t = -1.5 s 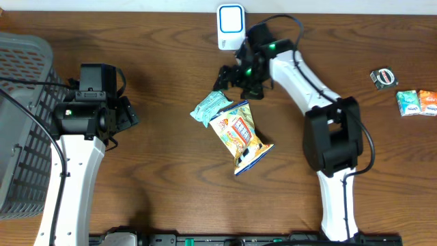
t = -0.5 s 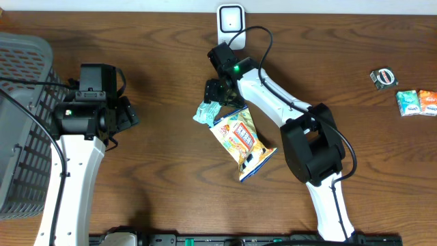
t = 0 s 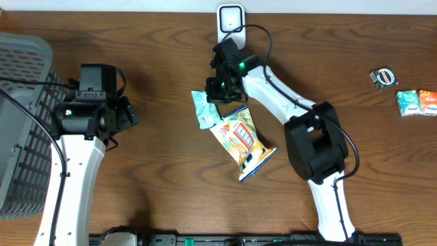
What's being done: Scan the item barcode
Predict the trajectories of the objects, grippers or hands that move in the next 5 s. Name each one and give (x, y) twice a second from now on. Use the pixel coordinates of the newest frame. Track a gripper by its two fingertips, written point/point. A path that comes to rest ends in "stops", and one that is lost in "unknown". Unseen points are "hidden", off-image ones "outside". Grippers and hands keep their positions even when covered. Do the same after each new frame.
teal wipes packet: (206, 109) (204, 110) (203, 111) (199, 107) (218, 76) (254, 39) (259, 33) (255, 41) (259, 65) (272, 90) hidden
robot's right gripper: (210, 100)/(210, 100) (205, 87)/(222, 87) (193, 110)/(211, 106) (197, 112)/(197, 112) (219, 62)/(219, 62) (262, 32)/(262, 32) (262, 31)/(262, 31) (253, 41)/(253, 41) (266, 54)/(266, 54) (279, 86)/(280, 85) (258, 100)/(263, 97)

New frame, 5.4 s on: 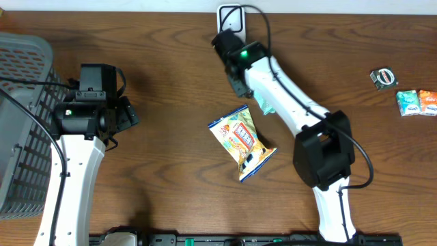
teal wipes packet: (265, 101) (265, 101) (263, 92) (251, 40) (268, 24) (306, 35) (342, 49) (377, 66) (391, 72) stops
robot's right gripper: (246, 86)/(265, 76) (259, 89)/(276, 83) (262, 90)/(263, 90) (245, 12)/(246, 12) (237, 11)/(238, 10) (263, 22)/(265, 21) (378, 52)/(379, 53) (360, 58)/(386, 73) (285, 92)/(310, 99) (243, 120)/(270, 115) (245, 154)/(267, 146)

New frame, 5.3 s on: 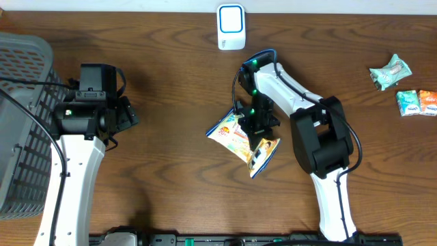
yellow snack bag: (243, 139) (265, 109) (294, 103) (292, 104) (286, 106) (280, 108) (275, 111) (274, 111) (269, 114) (281, 92) (289, 89)
robot's right gripper: (254, 149)/(254, 149) (280, 89)/(280, 89) (284, 92)/(291, 90) (272, 91)/(303, 85) (312, 85)/(341, 94) (294, 92)/(311, 106) (284, 95)/(297, 112) (274, 100)/(292, 111) (267, 118)/(267, 118) (280, 92)/(281, 92) (294, 86)/(294, 86)

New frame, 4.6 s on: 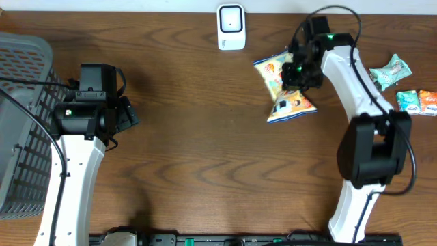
yellow snack bag: (285, 86) (290, 90) (269, 105) (249, 120) (249, 120) (253, 123) (258, 125) (263, 127) (268, 133) stops
robot's right gripper: (288, 86)/(288, 86) (290, 92)/(291, 92) (254, 112)/(269, 106) (250, 116)/(268, 108) (231, 115)/(254, 106) (248, 128)/(248, 128) (254, 113)/(254, 113) (256, 110)/(257, 110) (265, 116)/(265, 116) (274, 130)/(281, 128) (276, 148)/(276, 148)

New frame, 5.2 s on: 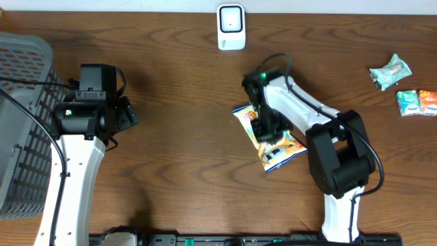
yellow snack bag: (269, 136) (269, 136) (269, 136) (270, 137) (269, 137) (270, 136) (270, 135) (272, 133) (278, 133) (256, 135) (234, 136)
robot's right gripper: (273, 144)/(273, 144) (259, 115)/(265, 114) (258, 123)/(265, 122) (265, 136)/(280, 131) (269, 155)/(284, 150) (246, 136)/(277, 126) (240, 138)/(269, 127) (255, 131)/(274, 124) (264, 127)/(264, 127) (225, 107)/(225, 107) (235, 126)/(237, 126)

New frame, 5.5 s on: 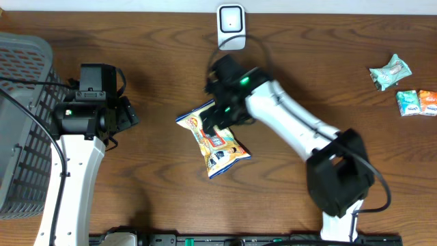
yellow snack bag: (212, 138) (212, 138) (216, 133) (214, 126) (223, 130) (239, 135) (242, 136) (242, 133) (247, 113) stops
robot's right gripper: (204, 132)/(231, 119) (189, 146)/(215, 126) (211, 141)/(221, 134) (215, 129)/(215, 129) (216, 128)/(216, 128) (245, 130)/(257, 135) (244, 129)/(271, 129) (253, 151)/(257, 151) (244, 114)/(244, 114) (237, 99)/(237, 99) (246, 118)/(268, 115)

